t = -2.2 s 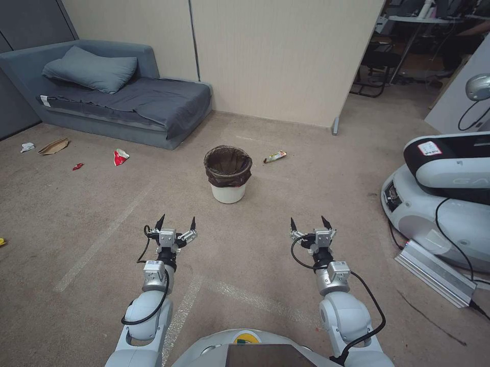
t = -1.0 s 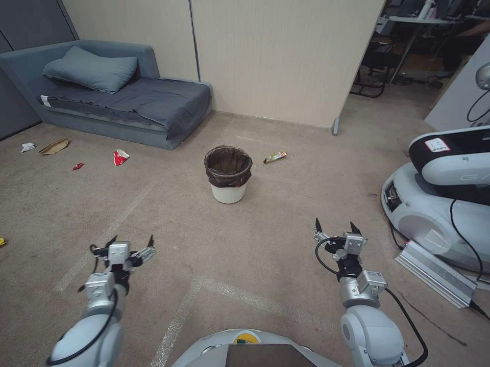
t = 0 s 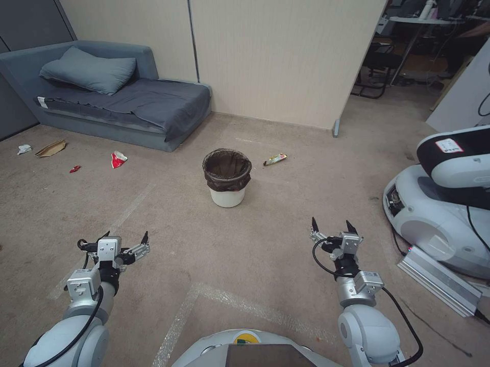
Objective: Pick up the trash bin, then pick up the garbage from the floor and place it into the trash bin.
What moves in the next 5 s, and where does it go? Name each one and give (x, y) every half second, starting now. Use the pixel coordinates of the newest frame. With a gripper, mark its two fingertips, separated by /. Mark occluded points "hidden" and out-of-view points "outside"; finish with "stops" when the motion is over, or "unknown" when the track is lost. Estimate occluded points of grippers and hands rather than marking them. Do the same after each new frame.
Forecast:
white trash bin with black liner: (227, 178) (227, 192) (225, 213) (224, 231) (223, 248) (223, 258) stops
long colorful snack wrapper: (275, 160) (278, 169) (281, 183) (283, 194) (286, 204) (288, 210) stops
robot's left gripper: (109, 232)/(148, 230) (109, 233)/(148, 231) (109, 233)/(148, 231) (108, 234)/(147, 232) (118, 232)/(155, 232) (149, 238)/(182, 242) (182, 242)/(210, 249) (174, 240)/(201, 244) (173, 249)/(199, 250) (180, 252)/(205, 255) (186, 253)/(203, 255)
robot's right gripper: (346, 221)/(314, 218) (345, 221)/(313, 218) (345, 221)/(313, 218) (344, 221)/(312, 218) (342, 221)/(311, 218) (344, 224)/(313, 222) (342, 226)/(311, 223) (339, 228)/(309, 226) (335, 229)/(305, 227) stops

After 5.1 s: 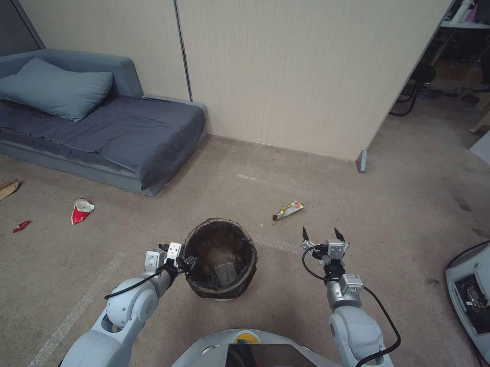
white trash bin with black liner: (220, 259) (217, 265) (212, 248) (205, 236) (200, 238) (200, 239) (201, 235) stops
long colorful snack wrapper: (288, 210) (288, 210) (288, 210) (288, 210) (288, 210) (288, 210) (289, 216) (294, 242) (303, 278) stops
robot's left gripper: (190, 253)/(200, 254) (191, 249)/(192, 249) (186, 227)/(186, 227) (177, 206)/(177, 206) (171, 211)/(171, 211) (171, 213)/(171, 213) (172, 208)/(172, 208) (172, 205)/(172, 205) stops
robot's right gripper: (334, 229)/(304, 227) (335, 229)/(305, 228) (336, 229)/(306, 228) (338, 226)/(307, 225) (343, 227)/(311, 225) (344, 225)/(312, 224) (343, 223)/(312, 222) (342, 223)/(310, 222) (340, 222)/(309, 222) (331, 235)/(302, 231) (310, 261)/(287, 250)

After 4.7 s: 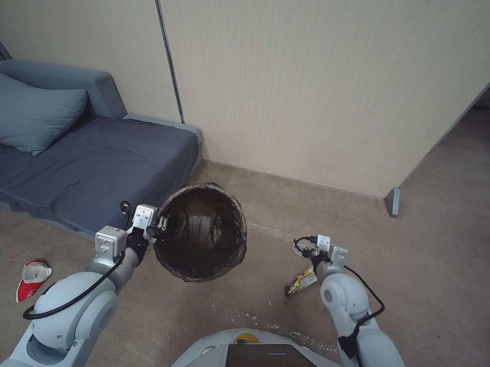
long colorful snack wrapper: (304, 280) (304, 280) (305, 281) (305, 281) (306, 282) (309, 285) (312, 288) (316, 290) (320, 292) (329, 269) (321, 228)
robot's right gripper: (320, 247)/(294, 240) (306, 265)/(284, 254) (317, 275)/(294, 264) (325, 278)/(300, 265) (327, 294)/(302, 279) (328, 299)/(303, 284) (328, 298)/(305, 285) (325, 295)/(309, 286) (321, 289)/(318, 287) (329, 272)/(329, 272) (315, 220)/(315, 220)

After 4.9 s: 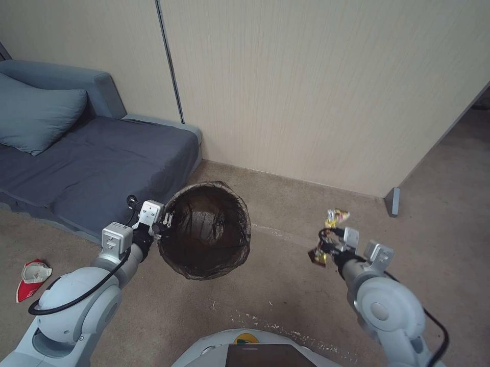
white trash bin with black liner: (204, 230) (204, 230) (201, 229) (198, 229) (196, 228) (194, 228) stops
long colorful snack wrapper: (328, 238) (296, 188) (251, 179) (232, 192) (213, 205) (199, 216) (198, 219) (194, 226) stops
robot's left gripper: (177, 201)/(177, 201) (177, 201)/(177, 201) (174, 201)/(174, 202) (171, 202)/(171, 202) (169, 202)/(169, 202) (167, 201)/(167, 201) stops
robot's right gripper: (321, 232)/(321, 232) (288, 190)/(288, 190) (248, 187)/(248, 187) (210, 204)/(210, 204) (193, 218)/(192, 219) (196, 226)/(196, 226) (199, 215)/(188, 223) (206, 208)/(182, 223) (220, 172)/(194, 184) (339, 131)/(308, 132) (402, 181)/(361, 177)

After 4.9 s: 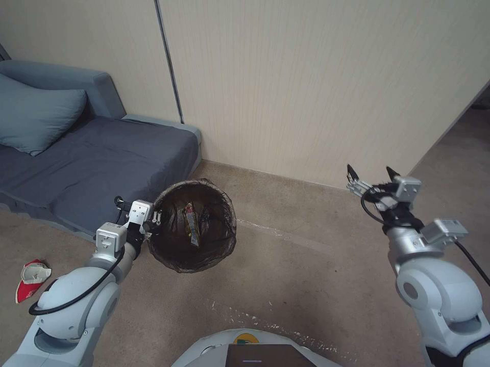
robot's right gripper: (394, 171)/(355, 169) (411, 202)/(368, 198) (410, 202)/(365, 199) (408, 201)/(364, 198) (404, 200)/(361, 198) (401, 200)/(358, 198) (396, 200)/(354, 198) stops

